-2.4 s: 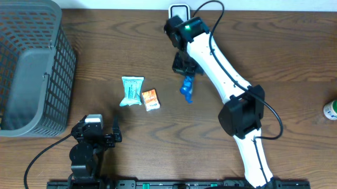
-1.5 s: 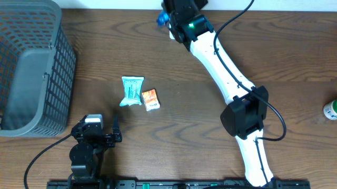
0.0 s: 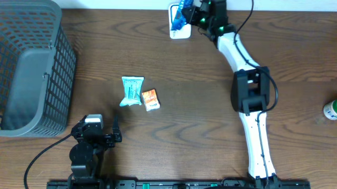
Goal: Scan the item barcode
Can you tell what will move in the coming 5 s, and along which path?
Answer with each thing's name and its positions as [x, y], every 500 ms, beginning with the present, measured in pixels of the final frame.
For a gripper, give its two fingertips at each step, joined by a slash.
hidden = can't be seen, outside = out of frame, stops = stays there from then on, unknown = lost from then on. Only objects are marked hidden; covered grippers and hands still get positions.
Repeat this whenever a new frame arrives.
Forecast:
blue cookie packet: [182, 12] [246, 44] [301, 80] [315, 93] stops
robot's right gripper: [185, 10]/[185, 10] [250, 27]/[250, 27] [328, 82]/[328, 82] [324, 77]/outside [209, 37]/[233, 47] [148, 95]/[169, 108] [135, 105]/[156, 98] [162, 109]/[163, 85] [162, 115]/[158, 94] [158, 112]/[153, 90] [161, 109]/[153, 88]

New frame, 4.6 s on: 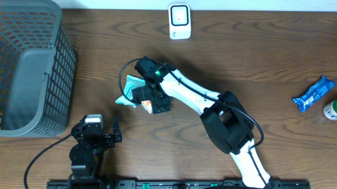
small orange packet: [150, 103] [151, 103] hidden hidden hidden hidden hidden hidden hidden [156, 85] [156, 85]
robot's right gripper: [159, 110]/[154, 89] [162, 110]/[154, 89] [156, 113]/[144, 93] [156, 113]/[142, 96] [154, 112]/[145, 102] [154, 97]/[154, 82] [153, 91]/[166, 73] [153, 89]/[161, 68] [151, 91]/[158, 76] [147, 80]/[167, 69] [146, 89]/[163, 75]

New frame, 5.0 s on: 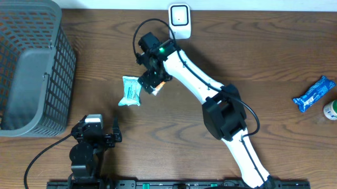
small orange packet: [156, 85] [156, 85] [164, 91] [160, 96] [159, 96] [168, 57] hidden hidden hidden hidden [306, 61]
robot's right gripper: [146, 89]/[163, 75] [149, 93]/[162, 80] [158, 96]/[169, 89] [151, 99]/[166, 99] [152, 101]/[165, 102] [160, 75]/[169, 75] outside [177, 7]/[187, 7] [177, 10]/[187, 9] [204, 24]/[213, 21] [296, 48]/[303, 49]

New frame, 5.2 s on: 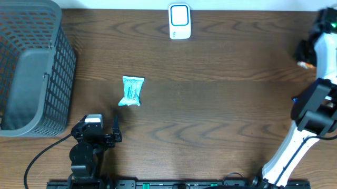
small orange packet: [306, 61] [305, 68] [304, 75] stops
light teal packet: [132, 91] [132, 91] [132, 91] [132, 91] [132, 91] [142, 94] [175, 98] [175, 99] [176, 104] stops
robot's right gripper: [305, 59]/[315, 62] [300, 45]/[324, 57] [182, 51]/[200, 59] [123, 88]/[143, 88] [120, 84]/[139, 85] [141, 98]/[148, 98] [170, 103]/[175, 105] [171, 90]/[181, 93] [168, 85]/[192, 85] [154, 97]/[173, 93] [171, 107]/[180, 104]

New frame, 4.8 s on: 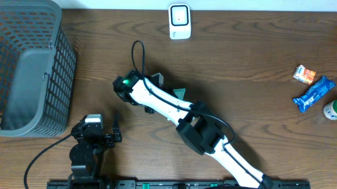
light teal packet: [176, 104] [176, 104] [151, 98] [145, 89] [140, 84] [131, 83] [134, 77] [157, 67] [179, 56] [187, 38] [192, 18]
robot's right gripper: [164, 105]/[178, 100] [177, 106]/[177, 106] [152, 102]/[152, 102] [143, 84]/[143, 84] [141, 86]/[141, 86] [136, 82]/[136, 82] [126, 89]/[126, 88] [133, 92]/[133, 91] [178, 58]/[179, 58] [192, 25]/[193, 25] [192, 17]/[192, 16]

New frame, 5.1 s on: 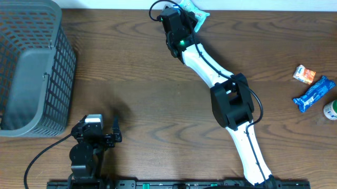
light teal packet: [193, 14] [200, 20] [243, 31] [317, 53] hidden [330, 67] stops
robot's right gripper: [192, 15]/[192, 15] [189, 23]/[189, 23] [250, 28]/[250, 27] [317, 55]/[318, 55] [317, 68]/outside [310, 18]/[336, 30] [327, 7]/outside outside outside [293, 98]/outside [264, 99]/[298, 99]

